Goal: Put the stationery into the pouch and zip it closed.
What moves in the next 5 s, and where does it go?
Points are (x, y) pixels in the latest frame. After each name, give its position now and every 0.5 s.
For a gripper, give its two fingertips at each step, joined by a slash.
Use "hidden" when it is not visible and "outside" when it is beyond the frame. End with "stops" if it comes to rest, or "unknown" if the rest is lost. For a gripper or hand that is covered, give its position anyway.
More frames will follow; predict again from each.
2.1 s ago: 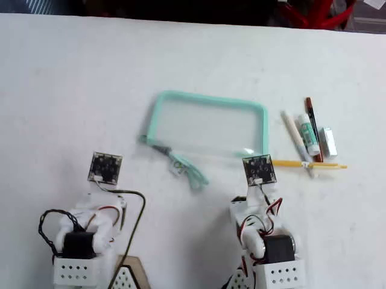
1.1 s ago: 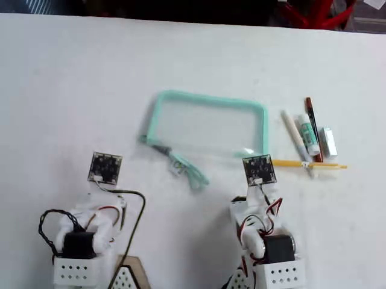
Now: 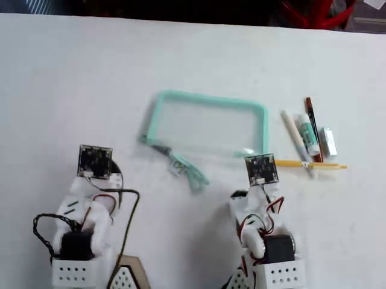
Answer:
clear pouch with teal zipper: (207, 126) (207, 126) (207, 126) (207, 126) (207, 126) (207, 124) (209, 120) (211, 117) (211, 116) (210, 117) hidden
yellow pen: (306, 164) (306, 164) (306, 164) (306, 164) (306, 164) (303, 177) (301, 183) stops
left gripper: (104, 159)/(110, 159) (62, 164)/(69, 163) (31, 168)/(38, 166) (40, 168)/(52, 163) (42, 169)/(74, 153) (43, 168)/(75, 153) (45, 168)/(77, 152) (46, 167)/(78, 152) (48, 167)/(81, 152) (52, 166)/(85, 152) (94, 151)/(134, 148)
right gripper: (239, 191)/(247, 191) (217, 183)/(224, 177) (195, 174)/(201, 165) (171, 161)/(180, 154) (147, 159)/(162, 145) (149, 151)/(162, 140) (154, 143)/(162, 136) (153, 135)/(159, 130) (151, 130)/(156, 125) (151, 127)/(156, 122) (148, 103)/(154, 98)

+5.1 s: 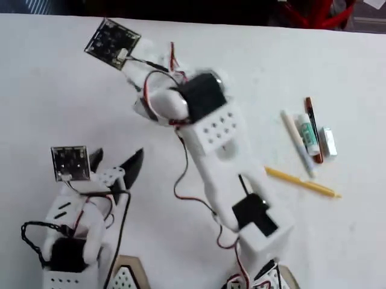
clear pouch with teal zipper: hidden (184, 105) (172, 102) (160, 99) (177, 86) (162, 96) (160, 103) (166, 108) (173, 112) (175, 115) (176, 117)
left gripper: (102, 148)/(144, 148) (127, 136)/(168, 144) (126, 120)/(167, 126) (126, 104)/(167, 108) (90, 115)/(130, 110) (84, 114)/(125, 107) (100, 121)/(144, 123) (119, 130)/(167, 145) (138, 140)/(190, 166) (128, 136)/(182, 160) (111, 129)/(167, 146)
right gripper: (148, 98)/(154, 93) (141, 82)/(148, 77) (147, 68)/(155, 63) (154, 54)/(163, 49) (181, 41)/(192, 34) (176, 62)/(187, 54) (177, 63)/(190, 55) (182, 56)/(197, 49) (187, 49)/(204, 43) (189, 56)/(206, 49) (190, 66)/(206, 58)

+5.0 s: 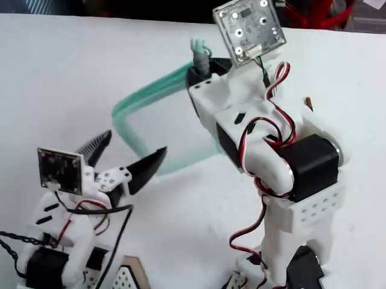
clear pouch with teal zipper: (176, 117) (192, 114) (179, 122) (176, 122) (177, 119) (178, 117) (174, 121) (170, 122) (171, 125) (167, 132) (166, 132)
left gripper: (111, 129)/(167, 146) (117, 129)/(170, 149) (124, 132)/(169, 142) (138, 132)/(165, 134) (150, 127)/(165, 125) (152, 128)/(178, 131) (145, 143)/(181, 146) (143, 144)/(164, 138) (147, 143)/(165, 139) (148, 144)/(165, 142) (149, 145)/(164, 145)
right gripper: (190, 66)/(206, 58) (193, 73)/(208, 64) (185, 83)/(200, 73) (194, 84)/(205, 76) (201, 81)/(209, 76) (200, 79)/(208, 73) (197, 75)/(205, 70) (198, 75)/(206, 70) (190, 94)/(198, 88) (170, 128)/(180, 121) (176, 139)/(195, 119)

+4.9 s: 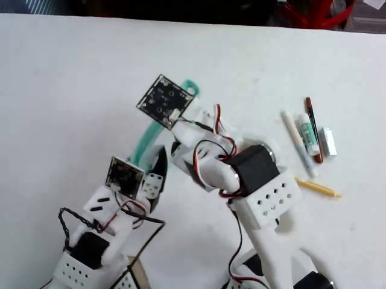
clear pouch with teal zipper: (167, 132) (163, 131) (161, 131) (161, 127) (173, 121) (175, 121) (174, 118) (177, 115) (181, 115) (185, 118) (189, 121)
left gripper: (149, 145)/(164, 145) (148, 144)/(162, 145) (148, 144)/(162, 145) (145, 143)/(162, 144) (140, 138)/(167, 135) (146, 133)/(165, 129) (146, 134)/(165, 133) (148, 134)/(165, 135) (153, 135)/(167, 138) (153, 138)/(169, 141) (154, 142)/(170, 144)
right gripper: (174, 141)/(190, 125) (185, 131)/(217, 96) (170, 130)/(204, 99) (169, 121)/(195, 99) (189, 108)/(200, 101) (185, 113)/(195, 106) (169, 133)/(179, 126) (161, 158)/(169, 151) (167, 147)/(174, 141) (179, 117)/(186, 112) (192, 87)/(198, 83)

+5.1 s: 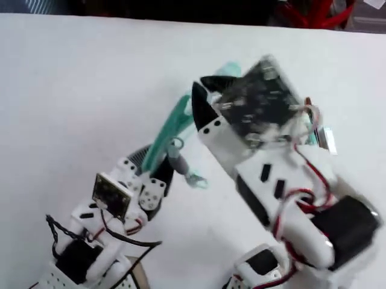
clear pouch with teal zipper: (190, 122) (190, 122) (186, 129) (183, 135) (183, 139) (183, 139) (188, 142) (188, 146) (187, 149) (185, 146) (183, 143)
left gripper: (154, 143)/(171, 144) (154, 143)/(171, 144) (154, 144)/(172, 143) (154, 144)/(173, 141) (155, 145)/(174, 143) (155, 146)/(175, 143) (162, 149)/(188, 155) (162, 150)/(188, 159) (162, 151)/(187, 162) (163, 150)/(183, 161) (162, 151)/(176, 157)
right gripper: (194, 81)/(201, 78) (173, 105)/(180, 101) (185, 110)/(194, 104) (197, 116)/(207, 108) (201, 110)/(213, 102) (204, 108)/(217, 101) (202, 126)/(220, 111) (195, 132)/(220, 110) (188, 137)/(221, 105) (185, 134)/(221, 98) (186, 131)/(220, 100)

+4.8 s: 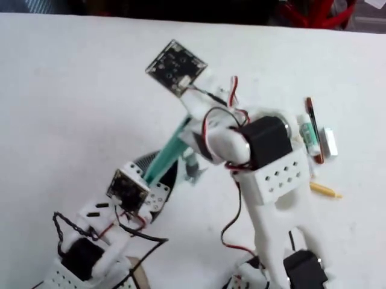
clear pouch with teal zipper: (183, 141) (182, 145) (181, 149) (180, 154) (180, 155) (175, 144) (170, 132) (168, 127) (175, 130) (188, 118) (197, 111)
left gripper: (163, 151)/(178, 157) (161, 152)/(174, 157) (160, 153)/(175, 167) (161, 153)/(180, 184) (157, 154)/(182, 179) (155, 149)/(187, 173) (155, 138)/(170, 153) (146, 138)/(164, 146) (149, 142)/(169, 149) (162, 128)/(179, 133) (172, 118)/(189, 119)
right gripper: (187, 128)/(221, 98) (184, 136)/(219, 104) (178, 146)/(214, 107) (171, 157)/(208, 108) (167, 151)/(207, 101) (166, 135)/(199, 89) (164, 126)/(195, 86) (162, 123)/(204, 86) (285, 121)/(313, 105) (321, 130)/(341, 123) (305, 148)/(325, 144)

